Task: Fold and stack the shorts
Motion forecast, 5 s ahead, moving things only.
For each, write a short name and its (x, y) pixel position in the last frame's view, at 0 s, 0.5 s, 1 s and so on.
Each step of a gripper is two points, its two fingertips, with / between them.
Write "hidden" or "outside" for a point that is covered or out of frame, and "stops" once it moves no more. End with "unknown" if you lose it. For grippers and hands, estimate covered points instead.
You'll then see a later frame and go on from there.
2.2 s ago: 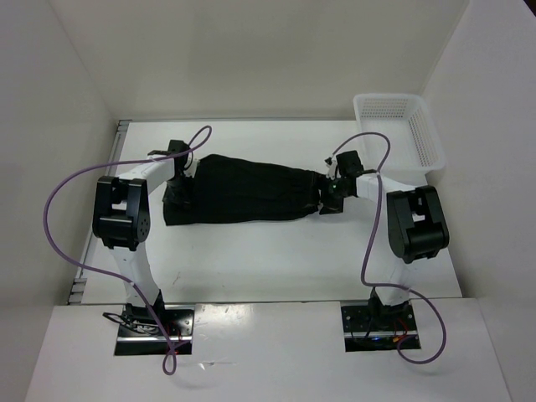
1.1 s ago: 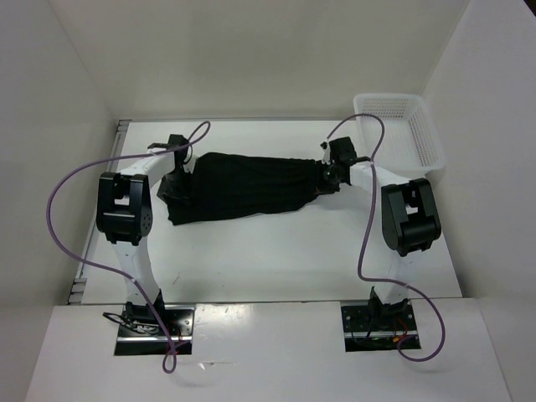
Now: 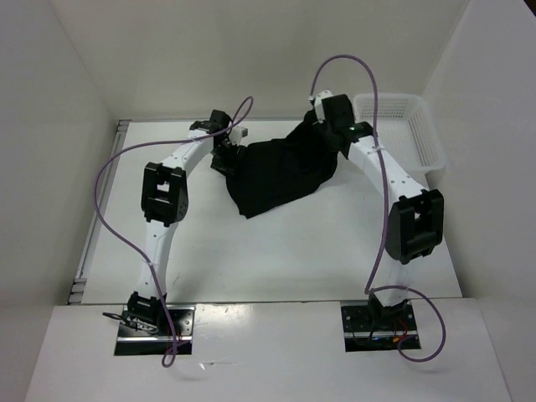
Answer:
black shorts: (281, 170) (264, 179) (255, 178) (256, 177) (256, 178) (256, 179) (253, 187) (252, 188) (252, 188) (252, 185) (250, 178)
robot's left gripper: (227, 175)/(239, 178) (228, 175)/(237, 177) (210, 171)/(224, 173) (169, 165)/(189, 165) (211, 170)/(232, 175) (223, 181)/(228, 182) (218, 180)/(225, 182) (207, 179)/(224, 182) (209, 181)/(222, 184) (210, 183)/(210, 183) (208, 177)/(209, 177)
robot's right gripper: (335, 140)/(336, 140) (271, 173)/(271, 172) (238, 182)/(242, 175) (220, 183)/(226, 172) (287, 164)/(300, 157) (290, 190)/(296, 187) (288, 214)/(297, 208) (285, 157)/(291, 153) (281, 172)/(285, 170) (282, 164)/(282, 164) (280, 148)/(286, 146)

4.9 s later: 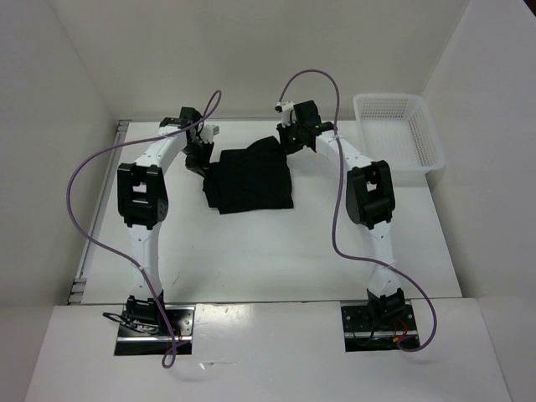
robot's left gripper: (208, 178)/(208, 178) (199, 175)/(217, 177) (181, 162)/(204, 164) (122, 170)/(148, 165) (123, 183)/(147, 176) (126, 190)/(150, 182) (127, 200)/(151, 192) (119, 205)/(144, 196) (121, 207)/(145, 198) (117, 196)/(142, 187) (120, 191)/(144, 182)
robot's right gripper: (281, 150)/(281, 150) (283, 148)/(299, 142) (293, 161)/(312, 154) (311, 196)/(331, 182) (316, 205)/(338, 192) (313, 205)/(334, 192) (282, 194)/(301, 192) (284, 196)/(286, 196) (283, 207)/(287, 207) (286, 152)/(308, 138) (333, 161)/(360, 150)

